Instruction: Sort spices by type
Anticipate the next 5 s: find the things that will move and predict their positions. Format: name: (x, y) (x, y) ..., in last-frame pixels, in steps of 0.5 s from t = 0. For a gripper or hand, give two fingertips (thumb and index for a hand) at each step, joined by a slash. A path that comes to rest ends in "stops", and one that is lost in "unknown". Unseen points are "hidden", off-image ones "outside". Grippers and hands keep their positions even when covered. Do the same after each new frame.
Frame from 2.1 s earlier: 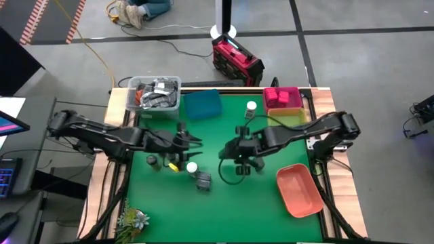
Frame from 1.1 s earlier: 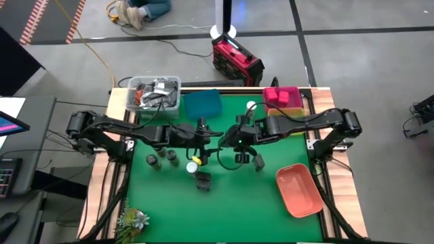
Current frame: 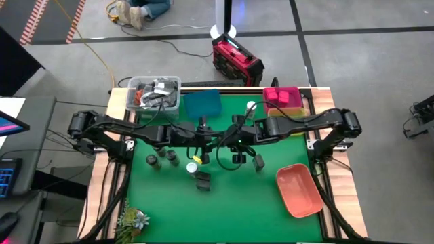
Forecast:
small black spice container: (217, 142) (217, 141) (220, 120) (207, 91) (212, 95) (217, 99) (213, 94) (206, 94) (205, 95) (208, 99) (208, 102)
robot's left gripper: (225, 137)/(225, 143) (224, 135)/(225, 142) (220, 114)/(221, 120) (208, 85)/(211, 89) (209, 83)/(213, 87) (219, 95)/(222, 100) (213, 91)/(216, 95) (207, 90)/(210, 95) (204, 91)/(207, 96) (209, 92)/(212, 96) (211, 95)/(214, 99)
robot's right gripper: (225, 147)/(226, 138) (225, 149)/(225, 136) (237, 135)/(240, 122) (239, 137)/(243, 125) (239, 135)/(243, 123) (236, 131)/(239, 119) (232, 122)/(235, 110) (231, 125)/(233, 112) (228, 127)/(230, 114) stops

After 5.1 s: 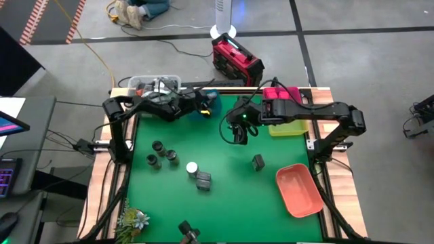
robot's left gripper: (210, 95)/(214, 100) (208, 93)/(212, 98) (207, 94)/(211, 99) (205, 91)/(212, 99) (205, 94)/(210, 105) (200, 114)/(203, 126) (196, 121)/(198, 134) stops
robot's right gripper: (227, 129)/(229, 116) (228, 129)/(229, 117) (228, 129)/(229, 117) (228, 129)/(230, 117) (237, 134)/(239, 122) (254, 150)/(260, 141) (251, 157)/(260, 149) (255, 165)/(264, 158) (256, 163)/(265, 156) (254, 165)/(261, 159) (253, 160)/(257, 155)

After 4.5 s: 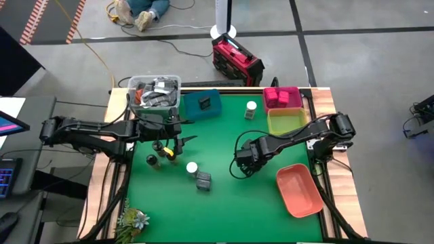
small black spice container: (258, 163) hidden hidden hidden hidden hidden (210, 102) (211, 103) stops
human hand: outside outside outside outside outside (229, 243)/(219, 237) (228, 243)/(219, 232) (227, 243)/(219, 229) (227, 243)/(219, 229) (228, 243)/(220, 232) outside
robot's left gripper: (196, 123)/(197, 136) (196, 122)/(198, 135) (196, 121)/(199, 133) (193, 122)/(196, 134) (179, 115)/(183, 126) stops
robot's right gripper: (254, 165)/(261, 159) (253, 160)/(257, 155) (228, 136)/(229, 129) (217, 111)/(217, 103) (207, 107)/(206, 100) (208, 103)/(206, 97) (209, 104)/(206, 97) (208, 104)/(206, 98) (209, 106)/(206, 98) (207, 104)/(205, 96) (207, 127)/(205, 118)

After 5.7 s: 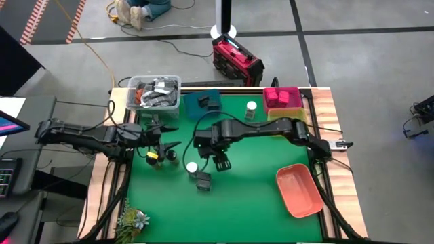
black-lidded jar of green spice: (173, 158) (173, 158) (173, 158) (173, 158) (173, 158) (173, 158) (174, 156) (180, 142) (189, 130) (196, 126) (199, 126)
robot's left gripper: (179, 130)/(181, 142) (179, 131)/(181, 143) (189, 145)/(190, 157) (174, 147)/(174, 159) (172, 148)/(172, 160) (174, 151)/(174, 163) (174, 150)/(174, 158) (182, 135)/(183, 144) (191, 122)/(194, 131) (196, 121)/(199, 130) (201, 122)/(203, 131)
robot's right gripper: (216, 160)/(213, 151) (218, 168)/(217, 157) (223, 161)/(223, 151) (226, 161)/(227, 151) (225, 162)/(226, 152) (224, 163)/(225, 153) (224, 163)/(225, 153) (216, 144)/(217, 134) (206, 141)/(206, 128) (202, 136)/(203, 123) (197, 134)/(198, 121)

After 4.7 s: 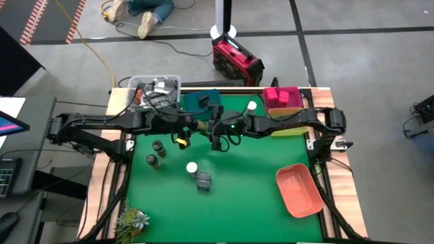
black-lidded jar of green spice: (198, 125) (199, 126) (201, 126) (202, 127) (203, 127) (207, 126) (217, 123) (235, 118) (259, 112) (276, 112) (287, 114)
robot's left gripper: (197, 120)/(200, 129) (203, 123)/(205, 132) (202, 122)/(204, 133) (202, 121)/(204, 133) (202, 118)/(205, 133) (203, 115)/(205, 131) (200, 120)/(201, 136) (193, 129)/(195, 144) (192, 129)/(195, 143) (194, 128)/(197, 143) (195, 126)/(198, 141)
robot's right gripper: (199, 134)/(200, 122) (198, 135)/(199, 124) (199, 133)/(199, 124) (202, 131)/(203, 122) (202, 131)/(203, 122) (205, 133)/(206, 122) (211, 131)/(212, 122) (231, 124)/(234, 115) (257, 115)/(264, 109) (270, 113)/(279, 109) (281, 112)/(290, 110)

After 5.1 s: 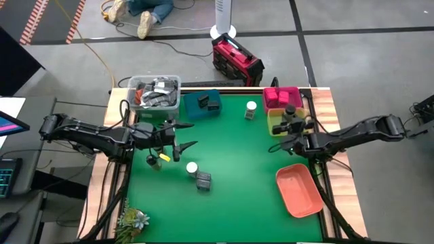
black-lidded jar of green spice: (289, 114) (288, 115) (287, 116) (282, 117) (281, 112) (278, 111) (275, 112) (274, 113) (273, 114) (273, 119) (273, 121)
robot's right gripper: (283, 112)/(292, 111) (282, 114)/(291, 113) (279, 116)/(289, 114) (275, 119)/(285, 116) (275, 110)/(285, 108) (272, 110)/(282, 107) (268, 111)/(277, 108) stops

